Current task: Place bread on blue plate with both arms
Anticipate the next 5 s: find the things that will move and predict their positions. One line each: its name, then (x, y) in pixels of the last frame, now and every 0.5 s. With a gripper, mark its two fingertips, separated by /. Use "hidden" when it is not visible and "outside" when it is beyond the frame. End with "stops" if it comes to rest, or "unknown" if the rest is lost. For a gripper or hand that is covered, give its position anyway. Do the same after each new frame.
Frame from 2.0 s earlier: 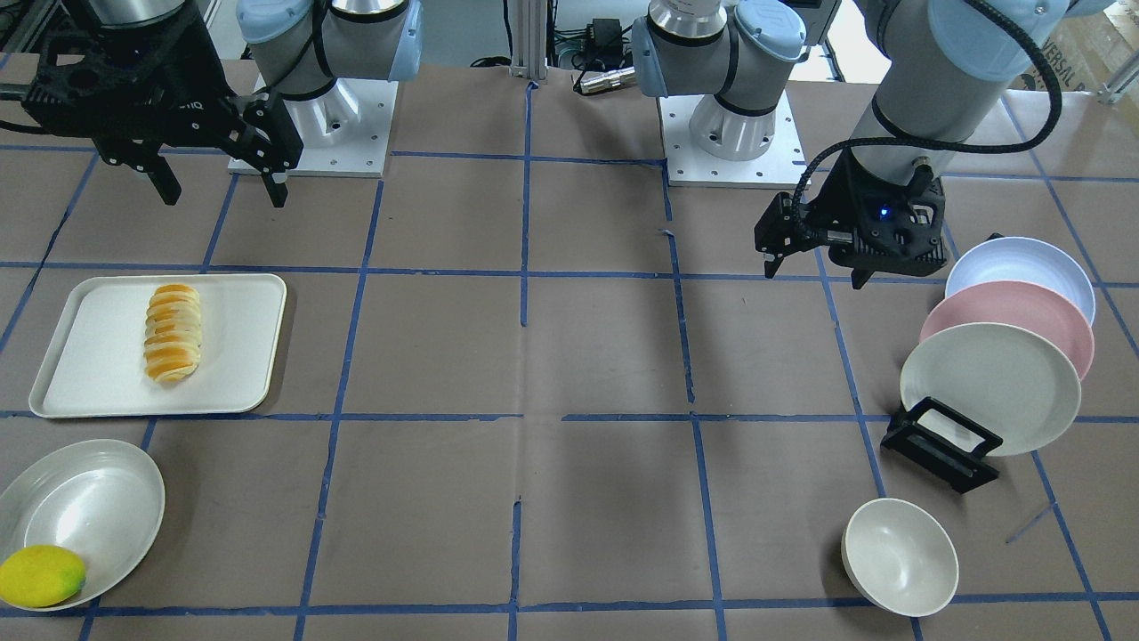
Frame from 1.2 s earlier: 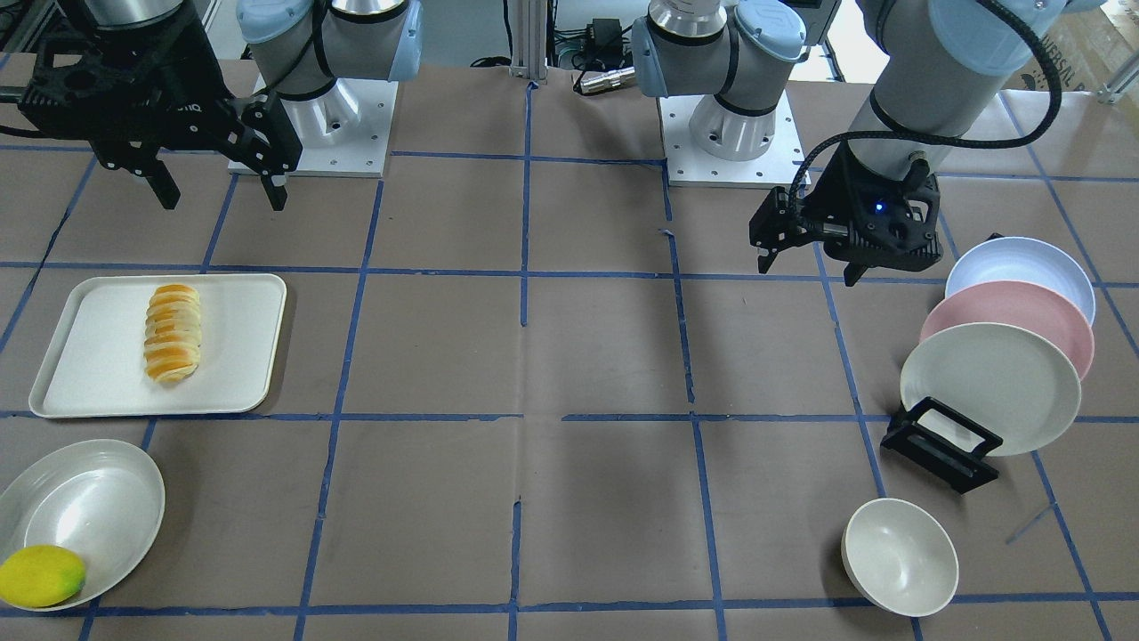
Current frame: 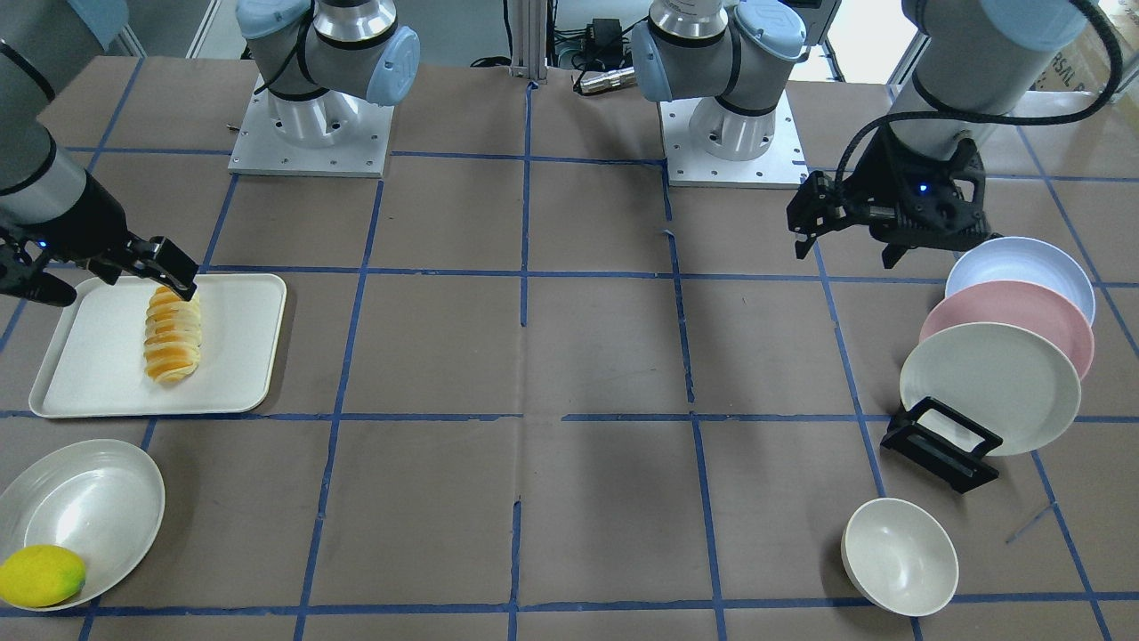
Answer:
striped bread roll: (173, 331) (173, 331) (173, 331) (173, 331) (173, 331) (173, 331) (167, 333) (139, 343) (111, 337) (135, 263) (167, 188)
robot's left gripper: (882, 264)/(803, 255) (1044, 218)/(971, 212) (1106, 195)/(1047, 184) (1122, 198)/(1072, 187) (1124, 234)/(1080, 224) (1113, 254)/(1074, 246) (1100, 276)/(1063, 267) (1095, 305)/(1058, 296) (1093, 311)/(1057, 304) (1075, 311)/(1063, 309) (1081, 303)/(1077, 302)
robot's right gripper: (190, 292)/(120, 277) (191, 347)/(129, 332) (191, 346)/(130, 332) (210, 332)/(148, 327) (199, 331)/(134, 332) (201, 335)/(140, 339) (189, 339)/(161, 340) (159, 349)/(150, 350) (115, 347)/(106, 346) (142, 248)/(133, 248) (195, 167)/(186, 168)

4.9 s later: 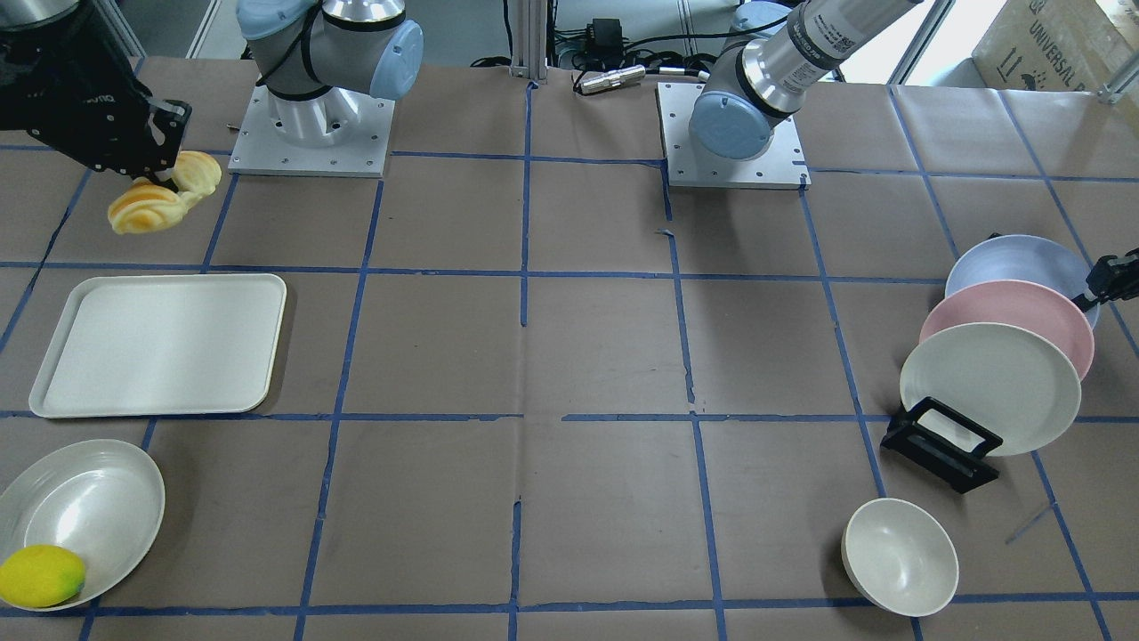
striped bread roll: (164, 192) (191, 153) (216, 131) (229, 152) (225, 158) (222, 164) (239, 185) (263, 210) (287, 235) (331, 261) (380, 290)
blue plate: (1022, 287) (1033, 221) (1029, 168) (973, 159) (859, 220) (745, 281) (665, 329) (596, 371) (526, 414) (517, 423) (518, 426)
robot's left gripper: (1079, 305)/(1076, 305) (1096, 258)/(1093, 257) (1099, 161)/(1096, 159) (1046, 183)/(1043, 181) (923, 275)/(919, 273) (754, 317)/(749, 317) (674, 358)/(670, 357) (624, 414)/(620, 413) (593, 414)/(578, 414) (613, 409)/(565, 405) (682, 425)/(630, 409)
robot's right gripper: (188, 176)/(179, 176) (221, 134)/(212, 135) (221, 136)/(212, 136) (239, 149)/(229, 149) (245, 155)/(236, 155) (225, 164)/(216, 164) (225, 166)/(215, 166) (244, 177)/(235, 176) (286, 220)/(277, 220) (334, 259)/(325, 259) (399, 279)/(391, 279)

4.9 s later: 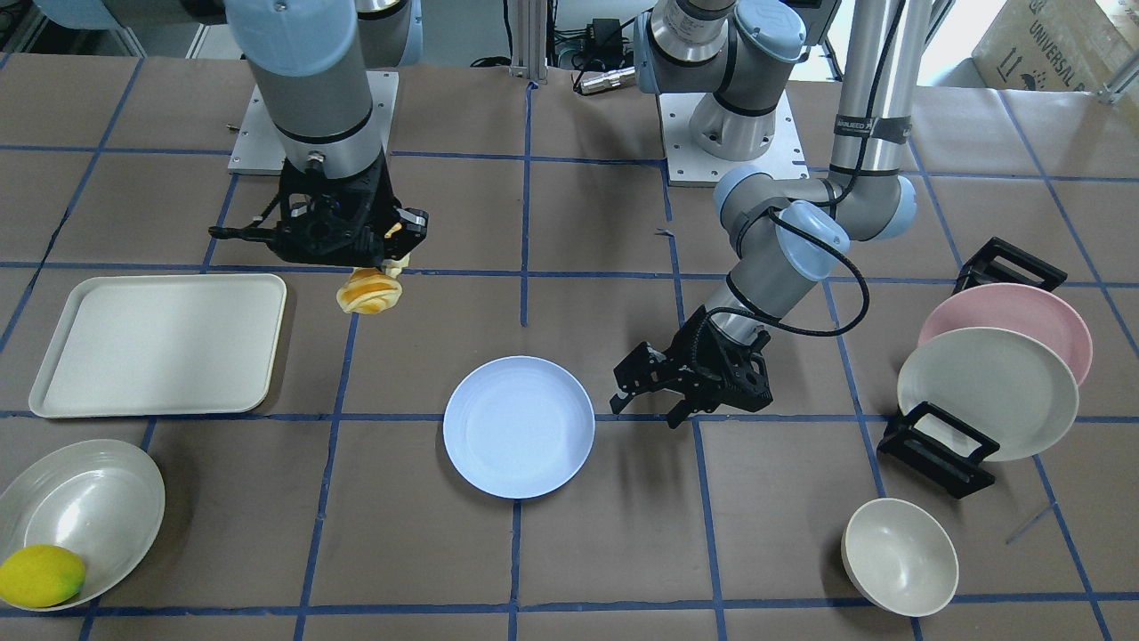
striped bread roll: (372, 283) (436, 341) (479, 372) (511, 394) (524, 399) (538, 403) stops
robot's left gripper: (674, 424)/(622, 410) (765, 419)/(708, 398) (851, 365)/(785, 344) (867, 311)/(795, 295) (843, 249)/(768, 244) (826, 245)/(753, 249) (820, 223)/(749, 233) (809, 214)/(741, 226) (836, 227)/(768, 244) (845, 249)/(775, 267) (839, 253)/(769, 268)
robot's right gripper: (391, 276)/(383, 276) (441, 323)/(434, 323) (481, 366)/(473, 367) (515, 381)/(508, 382) (525, 386)/(518, 387) (546, 381)/(500, 389) (549, 379)/(481, 391) (440, 387)/(354, 392) (321, 295)/(222, 293) (308, 196)/(210, 193) (302, 176)/(202, 175)

